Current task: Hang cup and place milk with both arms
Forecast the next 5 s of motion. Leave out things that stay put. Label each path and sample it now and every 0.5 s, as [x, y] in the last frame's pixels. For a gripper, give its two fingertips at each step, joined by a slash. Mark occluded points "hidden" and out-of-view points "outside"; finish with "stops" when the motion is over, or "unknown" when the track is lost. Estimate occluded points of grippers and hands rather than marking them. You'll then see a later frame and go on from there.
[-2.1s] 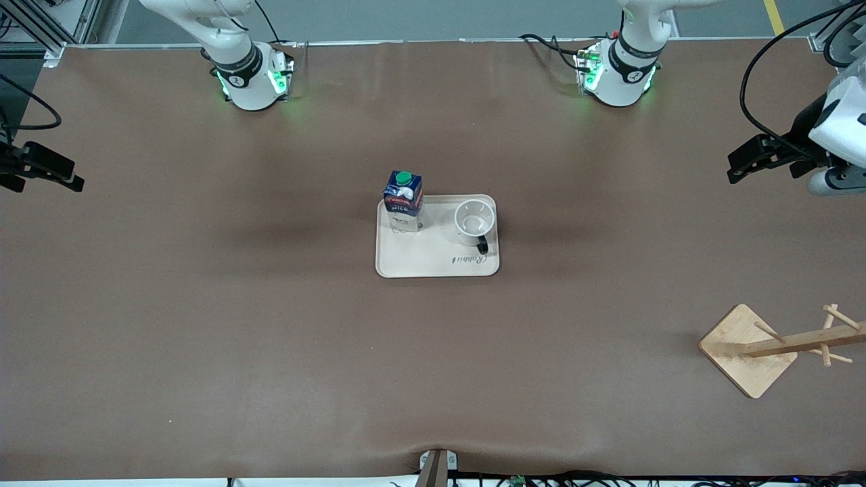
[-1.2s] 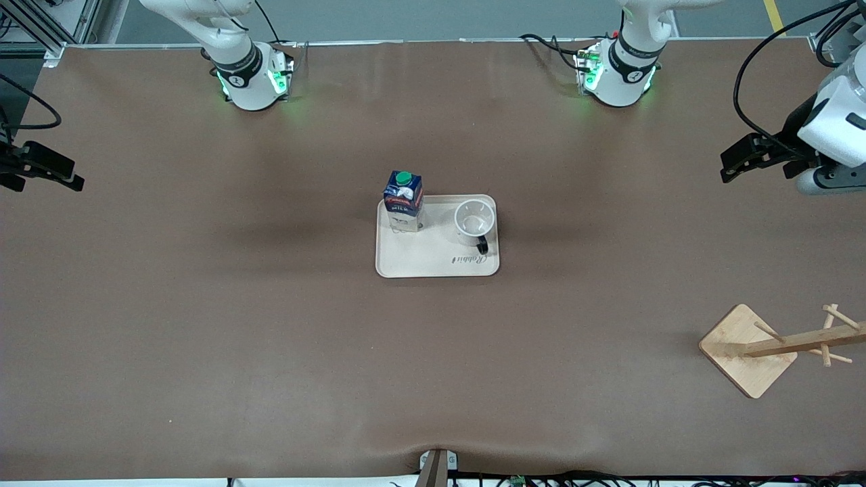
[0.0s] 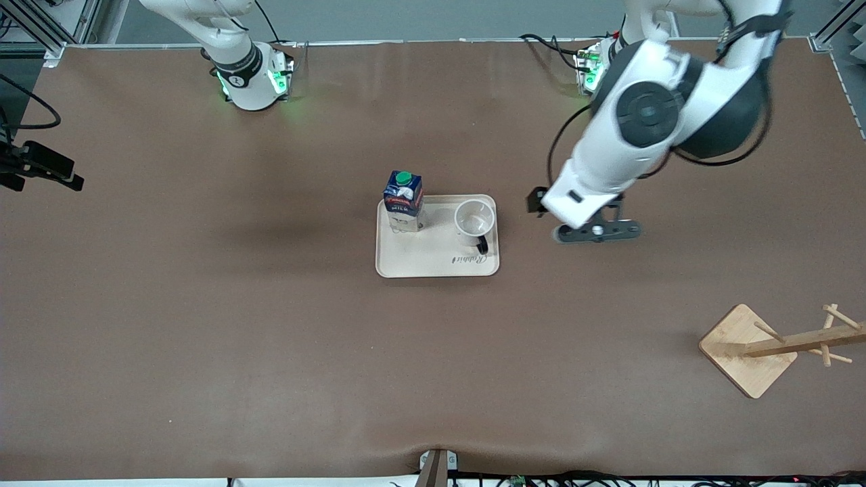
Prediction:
white smiley mug with black handle: [475, 222] [475, 222] [475, 222] [474, 222] [468, 222] [478, 232] [540, 254] [612, 268] [685, 253] [706, 240] [728, 239]
robot's left gripper: [542, 211]/[588, 209] [492, 218]/[531, 212] [481, 215]/[511, 208] [477, 215]/[489, 211] [481, 217]/[483, 216] [482, 227]/[484, 227] [541, 248]/[543, 247] [631, 264]/[634, 264] [717, 253]/[720, 253] [725, 234]/[728, 233] [752, 233]/[754, 233]
robot's right gripper: [17, 183]/[73, 183] [17, 183]/[73, 183] [17, 183]/[73, 183] [16, 183]/[73, 183] [16, 183]/[73, 183] [17, 183]/[73, 183] [48, 197]/[99, 195] [82, 201]/[129, 199] [162, 191]/[209, 195] [242, 187]/[290, 189] [324, 180]/[368, 183]

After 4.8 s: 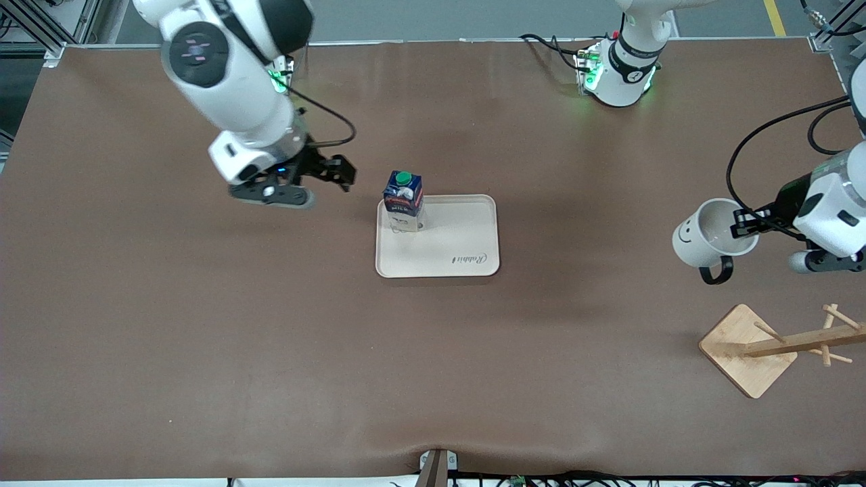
white smiley mug with black handle: [713, 237] [750, 243] [784, 259] [805, 269] [819, 278] [822, 284] [822, 292] [815, 304] [809, 316] [807, 324] [807, 331]
blue milk carton with green cap: [403, 200] [403, 200] [403, 200] [401, 201] [391, 204] [307, 212] [238, 219] [206, 224] [177, 227] stops
robot's left gripper: [734, 232]/[737, 232] [768, 238]/[770, 238] [805, 256]/[808, 256] [827, 268]/[829, 268] [841, 276]/[844, 276] [847, 283]/[849, 282] [844, 287]/[846, 286] [835, 288]/[858, 287] [828, 288]/outside [813, 278]/[865, 281] [778, 251]/[832, 254]
robot's right gripper: [296, 182]/[341, 186] [364, 186]/[405, 192] [377, 184]/[416, 192] [386, 183]/[420, 192] [374, 183]/[402, 192] [309, 190]/[334, 201] [166, 206]/[193, 214] [134, 213]/[160, 218] [140, 214]/[163, 218] [145, 210]/[167, 214] [142, 206]/[164, 212]

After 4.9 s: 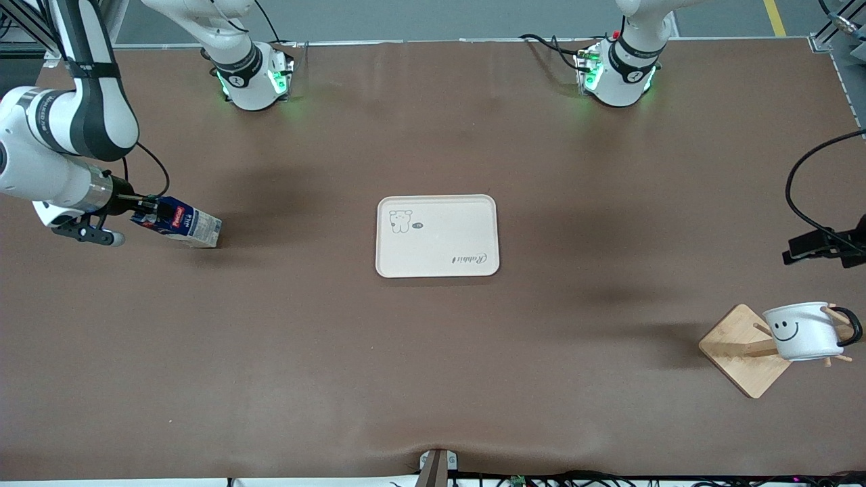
white smiley mug with black handle: [807, 331] [807, 329] [807, 327] [809, 320] [810, 316] [810, 320] [810, 314] [810, 315] [810, 317] [810, 322] [808, 324]
robot's left gripper: [787, 259]/[840, 262] [778, 233]/[834, 237] [783, 214]/[842, 219] [761, 186]/[822, 192] [743, 176]/[801, 179] [750, 179]/[809, 181] [751, 179]/[810, 181] [736, 177]/[795, 181] [728, 174]/[785, 177] [721, 171]/[778, 175] [722, 172]/[779, 175]
robot's right gripper: [143, 207]/[166, 212] [150, 206]/[169, 212] [147, 204]/[172, 211] [143, 202]/[177, 212] [130, 185]/[168, 193] [50, 194]/[99, 202] [47, 189]/[99, 196] outside/[55, 169] [6, 137]/[65, 143] stops

